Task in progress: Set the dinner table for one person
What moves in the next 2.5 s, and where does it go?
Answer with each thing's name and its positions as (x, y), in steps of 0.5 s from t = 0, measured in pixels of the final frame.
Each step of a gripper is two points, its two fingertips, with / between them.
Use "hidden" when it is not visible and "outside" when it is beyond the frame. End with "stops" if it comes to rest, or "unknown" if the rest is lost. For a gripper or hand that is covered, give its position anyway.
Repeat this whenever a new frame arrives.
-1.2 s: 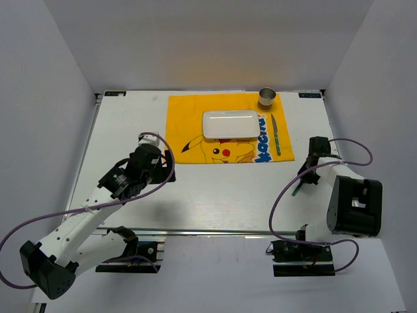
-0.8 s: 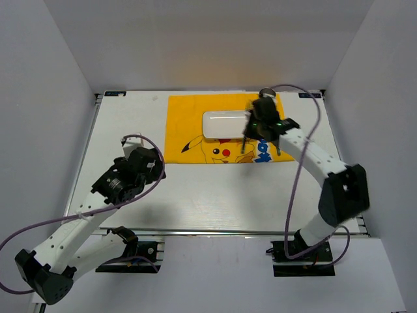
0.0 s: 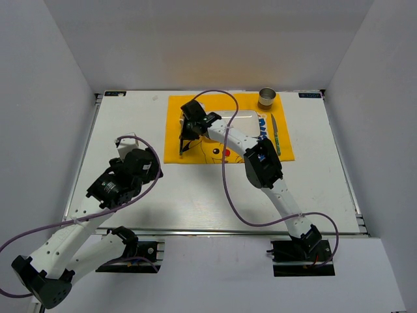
robot's left gripper: (133, 173)/(156, 166) (134, 173)/(157, 167) (135, 172)/(158, 166) (135, 172)/(158, 166) (131, 170)/(154, 163) (102, 154)/(128, 144)
robot's right gripper: (181, 138)/(182, 138) (186, 138)/(187, 138) (187, 140)/(188, 141) (181, 139)/(191, 141) (200, 125)/(220, 125) (284, 152)/(310, 154)

